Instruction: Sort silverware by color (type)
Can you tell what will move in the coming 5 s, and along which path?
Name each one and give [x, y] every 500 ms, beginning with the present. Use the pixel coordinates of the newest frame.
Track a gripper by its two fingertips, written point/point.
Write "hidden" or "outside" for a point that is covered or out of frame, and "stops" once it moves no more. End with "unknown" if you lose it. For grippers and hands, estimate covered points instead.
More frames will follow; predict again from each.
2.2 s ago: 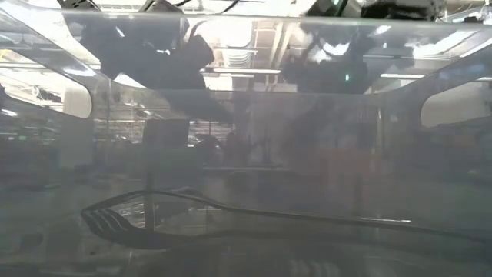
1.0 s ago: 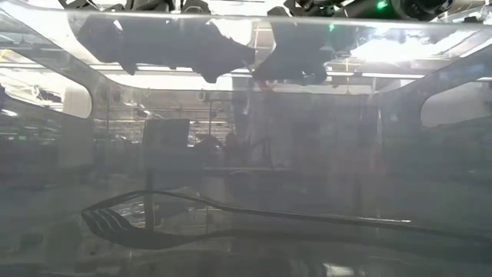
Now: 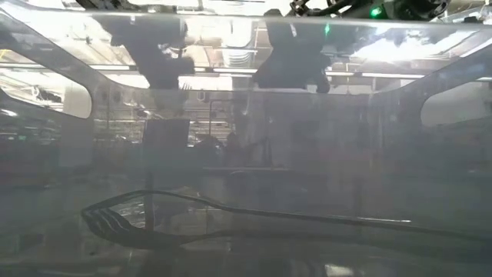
left gripper: [174, 122]/[183, 118] [169, 134]/[181, 132] [169, 134]/[181, 132] [160, 140]/[172, 138] [165, 131]/[177, 129] [201, 119]/[206, 115] [205, 114]/[209, 110] [210, 102]/[215, 98] [206, 113]/[211, 109] stops
right gripper: [251, 79]/[257, 85] [252, 88]/[258, 94] [266, 123]/[275, 127] [266, 125]/[275, 129] [248, 99]/[254, 104] [296, 135]/[307, 138] [375, 150]/[390, 152] [307, 150]/[323, 152] [259, 156]/[275, 160] [246, 164]/[261, 167] [244, 165]/[265, 168]

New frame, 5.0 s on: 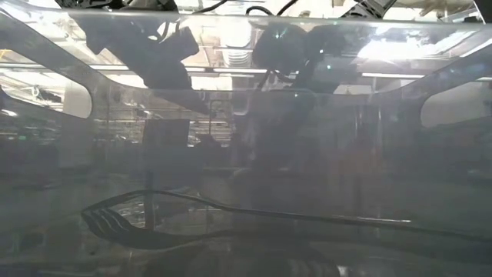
left gripper: [205, 115]/[210, 111] [205, 116]/[210, 112] [203, 119]/[208, 115] [198, 123]/[203, 119] [201, 121]/[206, 117] [199, 122]/[204, 118] [179, 131]/[187, 127] [90, 163]/[109, 162] [33, 157]/[51, 155] [23, 88]/[37, 81] [40, 85]/[52, 82]
right gripper: [244, 165]/[265, 168] [296, 146]/[317, 149] [300, 158]/[321, 160] [323, 162]/[342, 163] [331, 165]/[344, 166] [308, 146]/[319, 149] [289, 124]/[297, 129] [285, 99]/[292, 104] [286, 101]/[293, 106] [288, 112]/[295, 116] [280, 112]/[288, 118]

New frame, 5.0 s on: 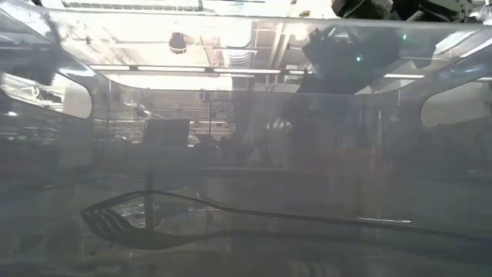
dark metal fork: [283, 215] [283, 215] [283, 215] [283, 215] [283, 215] [285, 215] [285, 215] [285, 215] [285, 215] [300, 214] [303, 212]
dark metal fork: hidden hidden hidden hidden hidden hidden hidden hidden [315, 6] [211, 197] [198, 222]
left gripper: [40, 85]/[52, 82] [146, 88]/[155, 81] [209, 101]/[214, 95] [203, 110]/[209, 105] [201, 115]/[206, 111] [194, 122]/[200, 118] stops
right gripper: [280, 112]/[288, 118] [281, 102]/[289, 108] [296, 127]/[306, 131] [281, 157]/[293, 161] [298, 157]/[308, 160] [325, 126]/[335, 128] [314, 85]/[324, 85] [303, 44]/[313, 41] [300, 8]/[311, 8] [288, 27]/[327, 52] [256, 77]/[303, 74]

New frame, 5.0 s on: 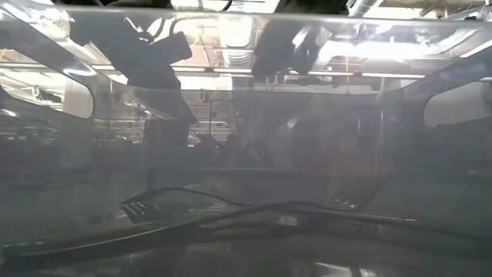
dark metal fork: [198, 222] [198, 222] [198, 222] [196, 222] [194, 222] [194, 222] [194, 222] [193, 222] [188, 225] stops
dark metal fork: hidden hidden hidden hidden hidden hidden hidden hidden [216, 210] [232, 213] [232, 213]
left gripper: [192, 125]/[198, 121] [190, 127]/[196, 122] [176, 138]/[188, 133] [171, 142]/[185, 138] [168, 144]/[183, 141] [166, 144]/[180, 141] [164, 142]/[178, 139] [161, 140]/[175, 137] [150, 143]/[165, 140] [120, 155]/[142, 153] [88, 168]/[123, 165]
right gripper: [256, 77]/[303, 74] [262, 102]/[295, 103] [258, 148]/[289, 150] [258, 158]/[282, 160] [260, 158]/[274, 160] [258, 95]/[269, 98] [268, 41]/[278, 44] [279, 16]/[294, 21] [261, 35]/[301, 55] [231, 51]/[295, 67] [240, 66]/[295, 70]

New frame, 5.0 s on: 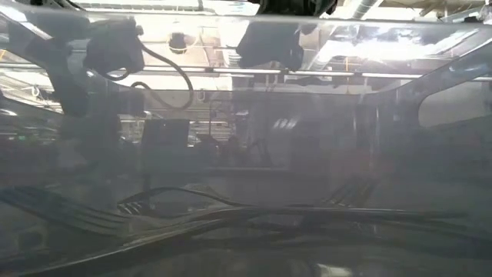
metal spoon: hidden hidden hidden [196, 104] [224, 50] [226, 33] [221, 26] [238, 22] hidden hidden hidden
left gripper: [88, 168]/[123, 165] [92, 169]/[109, 168] [114, 150]/[127, 148] [208, 97]/[214, 91] [237, 29]/[243, 23] [238, 15]/[244, 9] [235, 14]/[241, 8] [234, 15]/[241, 7] [216, 99]/[225, 94] [202, 157]/[220, 151] [207, 169]/[225, 163]
right gripper: [240, 66]/[295, 70] [249, 85]/[298, 78] [271, 87]/[291, 83] [271, 85]/[284, 92] [246, 52]/[255, 63] [238, 28]/[245, 38] [234, 18]/[243, 23] [231, 29]/[238, 35] [249, 114]/[258, 118] [252, 134]/[262, 139] [269, 124]/[279, 128]

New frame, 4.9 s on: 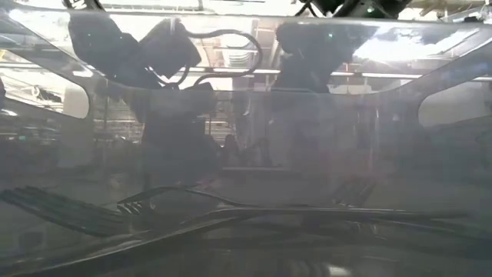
left gripper: [206, 169]/[224, 163] [212, 168]/[228, 162] [225, 168]/[236, 163] [232, 153]/[240, 148] [230, 127]/[237, 122] [225, 106]/[231, 100] [210, 106]/[216, 101] [192, 117]/[199, 113] [175, 127]/[184, 122] [164, 136]/[175, 132] [132, 152]/[144, 146]
right gripper: [269, 123]/[279, 127] [270, 126]/[280, 130] [258, 143]/[268, 147] [249, 157]/[259, 161] [248, 162]/[260, 166] [250, 165]/[268, 168] [282, 152]/[303, 154] [306, 147]/[328, 149] [314, 154]/[337, 155] [316, 158]/[340, 159] [300, 142]/[321, 145]

